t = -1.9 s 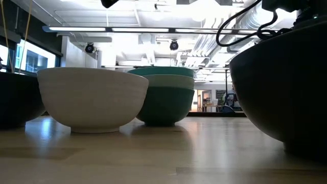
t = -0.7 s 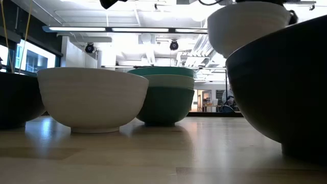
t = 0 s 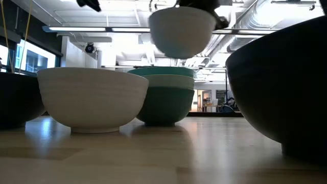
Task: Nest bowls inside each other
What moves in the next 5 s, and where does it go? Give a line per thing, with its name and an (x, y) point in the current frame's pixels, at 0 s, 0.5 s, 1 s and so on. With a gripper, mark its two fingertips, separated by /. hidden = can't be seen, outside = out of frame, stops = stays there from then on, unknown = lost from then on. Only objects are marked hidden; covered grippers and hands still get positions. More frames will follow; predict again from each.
pinkish white bowl: (182, 33) (160, 52) (157, 63) (161, 74) (162, 76) stops
black bowl: (2, 100) (2, 100) (2, 100) (2, 100) (2, 100) (2, 100) (2, 100) (2, 100) (2, 100) (2, 100) (9, 95)
cream bowl: (93, 99) (93, 99) (93, 99) (85, 99) (83, 99) (83, 99) (83, 99) (83, 99) (83, 99) (83, 99) (91, 99)
robot's left gripper: (100, 6)/(99, 1) outside outside outside outside (63, 6)/(61, 0) (43, 49)/(39, 43) (40, 52)/(33, 47) (32, 77)/(25, 73) (37, 83)/(35, 82) (41, 81)/(41, 81)
robot's right gripper: (199, 35)/(199, 35) (180, 51)/(180, 51) (177, 58)/(177, 58) (181, 69)/(181, 69) (182, 70)/(183, 70) (180, 47)/(185, 51) (183, 2)/(185, 9) outside outside outside outside

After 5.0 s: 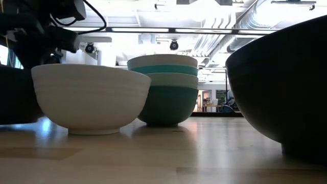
pinkish white bowl: (162, 76) (162, 76) (162, 76) (162, 76) (162, 76) (163, 76) (165, 76) (168, 77) stops
black bowl: (9, 95) (44, 67) (91, 43) (130, 28) (149, 38) (164, 47) (166, 55) (168, 63) (169, 68) stops
dark green bowl: (162, 106) (162, 106) (162, 106) (162, 106) (162, 106) (163, 106) (165, 106) (168, 106) stops
pale green bowl: (162, 94) (162, 94) (162, 94) (162, 94) (162, 94) (163, 94) (165, 94) (168, 94) stops
turquoise bowl: (162, 86) (162, 86) (162, 86) (162, 86) (162, 86) (163, 86) (165, 86) (168, 86) stops
robot's left gripper: (41, 81)/(41, 81) (58, 59)/(58, 59) (96, 38)/(96, 38) (133, 27)/(133, 27) (155, 34)/(155, 34) (160, 50)/(160, 50) (160, 60)/(160, 60) (165, 59)/(165, 57) (152, 53)/(153, 48) (131, 37)/(129, 30) (120, 52)/(119, 43)

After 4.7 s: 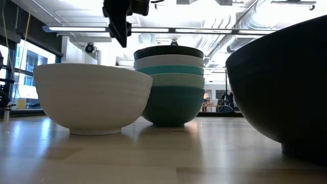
cream bowl: (93, 99) (93, 99) (93, 99) (93, 99) (93, 99) (91, 96) (88, 94) (86, 92) (82, 59) (98, 28) (133, 18)
robot's left gripper: (126, 42)/(125, 34) (119, 55)/(119, 46) (102, 68)/(101, 61) (99, 74)/(99, 69) (100, 77)/(100, 72) (104, 80)/(104, 75) (105, 84)/(105, 83) (100, 84)/(100, 84) (92, 64)/(92, 64) (97, 31)/(97, 31) (129, 21)/(129, 21)

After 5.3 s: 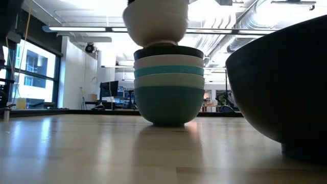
cream bowl: (156, 20) (167, 40) (171, 50) (171, 54) (171, 56) stops
robot's left gripper: (150, 26)/(150, 26) (161, 40)/(161, 40) (167, 48)/(167, 48) (166, 58)/(166, 58) (163, 59)/(163, 58) (164, 40)/(166, 35) (151, 11)/(152, 7) outside outside outside outside
robot's right gripper: outside outside outside outside outside outside outside (304, 4)/(298, 16) (303, 46)/(302, 52) (306, 75)/(304, 78) (314, 78)/(313, 79)

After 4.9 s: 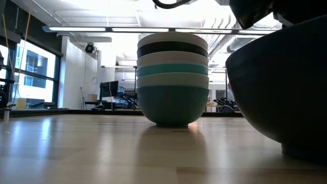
black bowl: (317, 88) (315, 80) (314, 72) (313, 73) (315, 86) (315, 92) (281, 29) (248, 0) (230, 0) (204, 1) (179, 10)
robot's right gripper: (314, 77)/(312, 79) (316, 84)/(316, 84) (320, 89)/(319, 90) (323, 89)/(321, 90) (322, 86)/(320, 87) (319, 70)/(319, 70) (312, 10)/(312, 11) outside (246, 9)/(246, 9) (220, 4)/(220, 4) (196, 23)/(196, 23)

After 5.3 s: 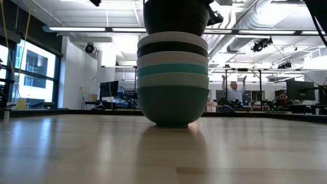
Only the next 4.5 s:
black bowl: (176, 21) (173, 38) (171, 41) (170, 44) (170, 49) stops
robot's left gripper: (98, 0)/outside outside outside outside outside outside outside outside outside (35, 15)/(27, 4)
robot's right gripper: (194, 30)/(194, 30) (191, 41)/(191, 41) (190, 48)/(190, 48) (190, 47)/(190, 47) (188, 40)/(193, 45) (190, 36)/(194, 39) (191, 39)/(192, 39) (190, 44)/(190, 44) (191, 32)/(192, 33) outside

